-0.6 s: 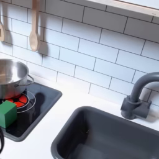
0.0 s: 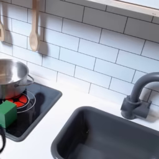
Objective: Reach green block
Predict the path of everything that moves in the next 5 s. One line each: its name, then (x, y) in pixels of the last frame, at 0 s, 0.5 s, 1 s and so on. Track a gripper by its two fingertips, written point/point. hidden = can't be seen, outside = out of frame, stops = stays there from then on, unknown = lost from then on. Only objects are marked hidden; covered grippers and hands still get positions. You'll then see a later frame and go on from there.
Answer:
black robot gripper: outside outside (5, 150)/(0, 140) (13, 130)/(0, 121) (18, 112)/(0, 104) (22, 103)/(0, 96) (20, 102)/(0, 95) (17, 104)/(0, 97) (15, 107)/(0, 100) (16, 112)/(0, 104) (22, 119)/(0, 110)

